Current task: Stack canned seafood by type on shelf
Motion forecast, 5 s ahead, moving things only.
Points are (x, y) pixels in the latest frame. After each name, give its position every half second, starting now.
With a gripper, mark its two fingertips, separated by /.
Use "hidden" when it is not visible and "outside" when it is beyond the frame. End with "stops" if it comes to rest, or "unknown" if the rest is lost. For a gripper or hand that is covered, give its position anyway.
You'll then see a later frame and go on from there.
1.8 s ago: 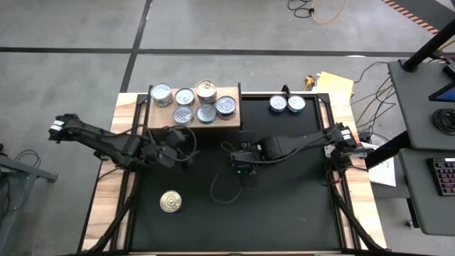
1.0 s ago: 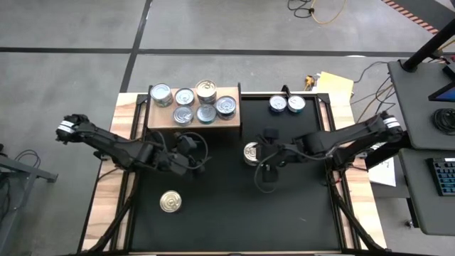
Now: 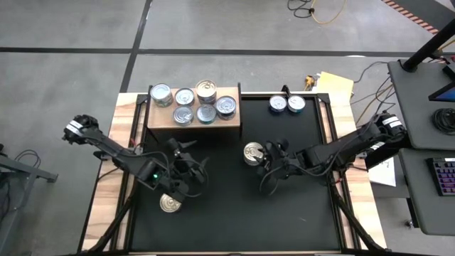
short blue-labeled can: (277, 105) (277, 105) (277, 105) (277, 105) (277, 105) (277, 105) (277, 105) (277, 105) (277, 110) (276, 123) (273, 138)
left gripper: (197, 141)/(210, 157) (200, 164)/(207, 182) (211, 175)/(210, 192) (213, 177)/(212, 191) (211, 171)/(212, 179) (211, 158)/(212, 161) (210, 152)/(211, 154) (210, 152)/(211, 154) (210, 153)/(211, 155) (210, 154)/(212, 156) (210, 158)/(212, 160)
right gripper: (262, 146)/(256, 164) (264, 146)/(258, 166) (266, 147)/(260, 168) (265, 149)/(263, 171) (268, 134)/(267, 154) (270, 110)/(281, 123) (271, 101)/(283, 112) (272, 99)/(282, 111) (272, 104)/(281, 116) (273, 116)/(279, 130) (271, 131)/(276, 146)

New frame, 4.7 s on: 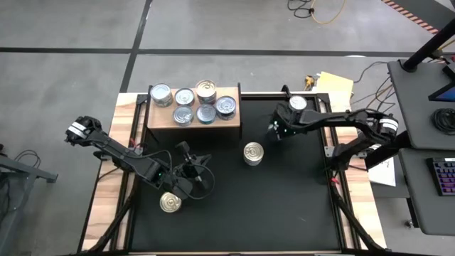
short blue-labeled can: (276, 128) (272, 145) (268, 162) (264, 179) (264, 180) (255, 185) (250, 188) stops
left gripper: (210, 154)/(212, 156) (210, 160)/(212, 163) (210, 167)/(211, 169) (210, 173)/(211, 176) (216, 175)/(216, 177) (215, 176)/(215, 178) (221, 180)/(221, 183) (231, 185)/(231, 193) (236, 185)/(235, 198) stops
right gripper: (273, 121)/(278, 136) (270, 138)/(275, 153) (266, 155)/(271, 171) (263, 171)/(268, 188) (264, 171)/(269, 188) (257, 176)/(261, 193) (255, 179)/(257, 196) stops

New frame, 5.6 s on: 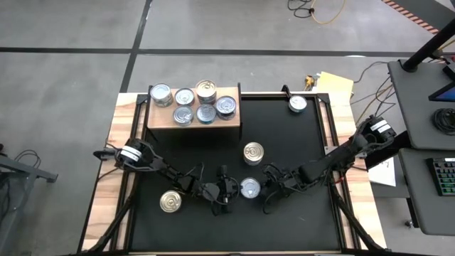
left gripper: (241, 182)/(239, 198) (241, 182)/(239, 198) (241, 183)/(239, 199) (241, 184)/(238, 200) (240, 185)/(237, 201) (240, 185)/(237, 201) (240, 185)/(237, 201) (239, 187)/(237, 197) (237, 191)/(237, 194) stops
right gripper: (257, 178)/(259, 198) (257, 179)/(259, 198) (257, 180)/(259, 197) (255, 184)/(258, 194) (254, 191)/(255, 193) (255, 194)/(256, 197) (258, 192)/(259, 194) (260, 191)/(261, 193) stops

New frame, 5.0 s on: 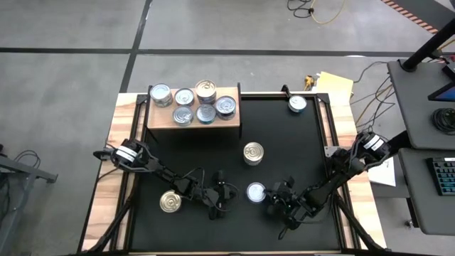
left gripper: (237, 192)/(237, 195) (238, 193)/(238, 195) (239, 193)/(239, 196) (242, 193)/(242, 196) (245, 194)/(245, 196) (248, 194)/(248, 197) stops
right gripper: (264, 190)/(264, 192) (264, 190)/(264, 192) (264, 190)/(264, 192) (264, 190)/(264, 192) (263, 190)/(263, 192) (263, 190)/(263, 192) (263, 190)/(263, 194) (264, 189)/(264, 196) (263, 187)/(263, 199) (262, 184)/(261, 200) (260, 182)/(259, 201)

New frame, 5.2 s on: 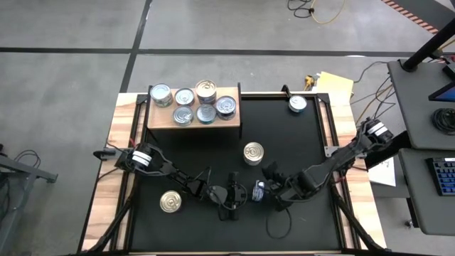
short blue-labeled can: (259, 191) (259, 191) (259, 190) (259, 189) (259, 187) (259, 186) (257, 182) (245, 155) (233, 129) (223, 108) (225, 106)
left gripper: (249, 193)/(249, 196) (251, 193)/(251, 196) (253, 192)/(253, 195) (254, 189)/(254, 191) (254, 187)/(254, 190) (248, 186)/(248, 189) (227, 179)/(227, 182) (212, 167)/(212, 170) (198, 156)/(198, 158) (186, 146)/(186, 148) (186, 145)/(186, 147)
right gripper: (259, 181)/(259, 201) (259, 183)/(258, 200) (258, 182)/(258, 199) (257, 180)/(259, 197) (257, 179)/(259, 195) (257, 178)/(259, 195) (257, 173)/(256, 190) (246, 147)/(243, 164) (235, 121)/(230, 138) (226, 99)/(221, 117) (228, 97)/(222, 116)

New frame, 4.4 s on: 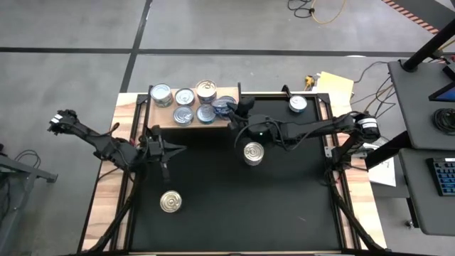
right gripper: (226, 100)/(220, 117) (227, 98)/(222, 116) (228, 96)/(223, 115) (229, 96)/(223, 116) (230, 96)/(224, 116) (230, 96)/(224, 117) (232, 94)/(225, 118) (239, 96)/(230, 120) (244, 95)/(238, 117) (243, 89)/(240, 106) (239, 87)/(239, 97)

